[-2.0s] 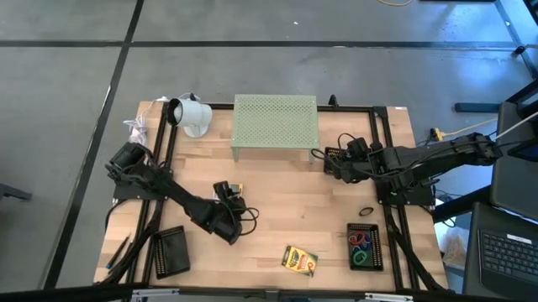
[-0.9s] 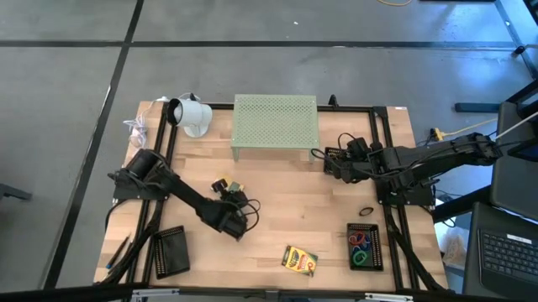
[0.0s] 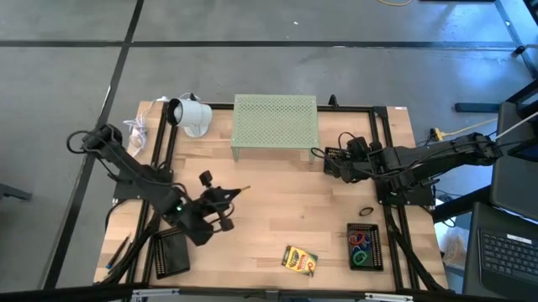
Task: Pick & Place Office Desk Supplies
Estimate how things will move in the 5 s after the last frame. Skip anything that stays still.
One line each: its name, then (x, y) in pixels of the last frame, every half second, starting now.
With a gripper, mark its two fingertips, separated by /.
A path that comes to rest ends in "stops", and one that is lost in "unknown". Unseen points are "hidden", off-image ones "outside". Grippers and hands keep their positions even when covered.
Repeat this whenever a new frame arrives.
flat yellow packet with white label: (235, 191) (212, 210) (188, 229) (169, 245) (171, 246) (174, 258) stops
robot's left gripper: (240, 190)/(240, 190) (230, 221)/(230, 221) (192, 248)/(192, 248) (172, 247)/(172, 247) (173, 241)/(173, 241) (174, 238)/(174, 241) (200, 214)/(200, 218) (209, 202)/(209, 205) stops
robot's right gripper: (339, 154)/(349, 150) (338, 153)/(348, 149) (338, 153)/(348, 149) (334, 156)/(344, 151) (334, 158)/(344, 153) (334, 159)/(343, 154) (310, 178)/(317, 172) (302, 238)/(303, 227) (302, 255)/(299, 243) (294, 244)/(290, 233) (286, 247)/(283, 240)

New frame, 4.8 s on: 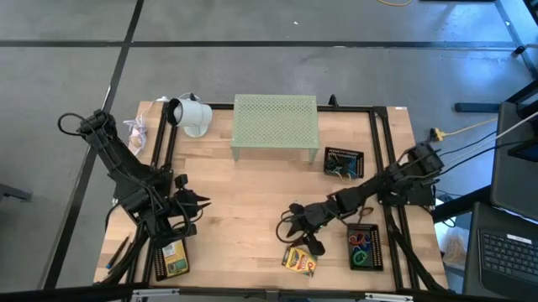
yellow Crayola crayon box: (300, 261) (300, 261) (300, 261) (300, 261) (299, 261) (291, 256) (279, 243) (275, 231) (271, 220) (270, 213) (270, 212)
robot's left gripper: (210, 200)/(210, 203) (209, 201)/(210, 204) (210, 202)/(210, 205) (210, 202)/(210, 205) (210, 202)/(210, 205) (210, 202)/(210, 205) (217, 210)/(217, 215) (232, 199)/(236, 211) (250, 204)/(252, 216) (261, 201)/(263, 212) (266, 206)/(266, 207)
robot's right gripper: (291, 246)/(287, 237) (288, 253)/(284, 246) (289, 251)/(285, 244) (290, 251)/(286, 245) (288, 247)/(287, 246) (282, 244)/(282, 244) (273, 225)/(273, 225) (271, 214)/(271, 214) (272, 204)/(272, 204) stops

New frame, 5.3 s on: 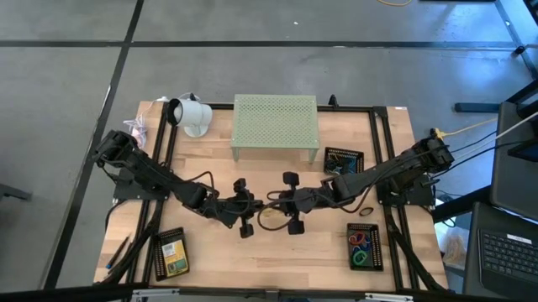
yellow Crayola crayon box: (270, 211) (238, 225) (206, 239) (179, 251) (175, 250) (173, 247) (173, 246) (173, 251) stops
robot's left gripper: (266, 207)/(266, 207) (265, 209)/(265, 209) (224, 233)/(224, 233) (182, 246)/(182, 247) (172, 251)/(172, 252) (175, 242)/(175, 244) (175, 224)/(174, 227) (207, 193)/(208, 195) (214, 181)/(215, 183) (210, 173)/(211, 175) (205, 161)/(206, 163)
robot's right gripper: (272, 208)/(272, 205) (283, 210)/(284, 195) (289, 220)/(289, 206) (288, 217)/(289, 204) (287, 214)/(289, 202) (287, 214)/(289, 202) (286, 210)/(288, 197) (286, 206)/(287, 192) (297, 225)/(293, 211) (310, 209)/(308, 195) (313, 188)/(313, 175)

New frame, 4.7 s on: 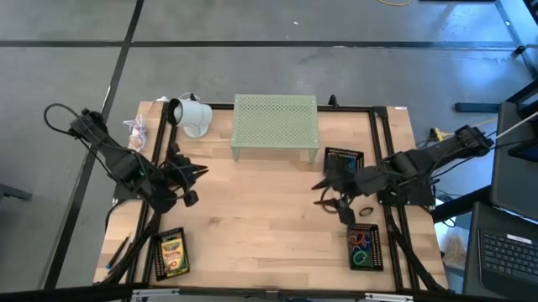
robot's right gripper: (313, 204)/(311, 191) (316, 185)/(316, 173) (324, 183)/(324, 172) (324, 182)/(322, 171) (323, 171)/(322, 160) (320, 170)/(322, 160) (330, 178)/(336, 170) (322, 173)/(333, 167) (319, 171)/(327, 167) (323, 173)/(325, 172) (333, 179)/(334, 178)

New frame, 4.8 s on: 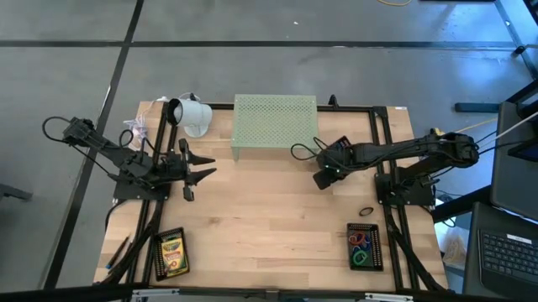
black basket of rubber bands: (339, 158) (335, 152) (330, 146) (324, 138) (315, 126) (310, 117) stops
robot's left gripper: (216, 161)/(217, 169) (216, 161)/(217, 169) (216, 161)/(217, 169) (216, 161)/(217, 169) (216, 162)/(217, 169) (216, 163)/(217, 170) (216, 163)/(217, 170) (216, 163)/(217, 170) (217, 168)/(217, 176) (217, 175)/(217, 182) (218, 175)/(218, 182)
robot's right gripper: (327, 178)/(328, 177) (338, 172)/(339, 171) (352, 171)/(353, 170) (337, 158)/(337, 156) (327, 143)/(327, 142) (322, 136)/(322, 135) (318, 137)/(319, 131) (317, 139)/(319, 130) (325, 200)/(329, 192) (345, 257)/(349, 249) (355, 233)/(362, 220)

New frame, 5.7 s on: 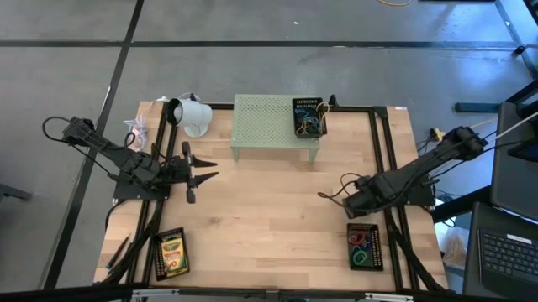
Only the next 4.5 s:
robot's right gripper: (364, 211)/(376, 207) (353, 213)/(365, 212) (355, 213)/(364, 212) (354, 206)/(355, 206) (326, 170)/(327, 170) (314, 117)/(314, 117) (304, 112)/(305, 112) (298, 117)/(307, 112) (298, 176)/(304, 170) (333, 240)/(339, 232)

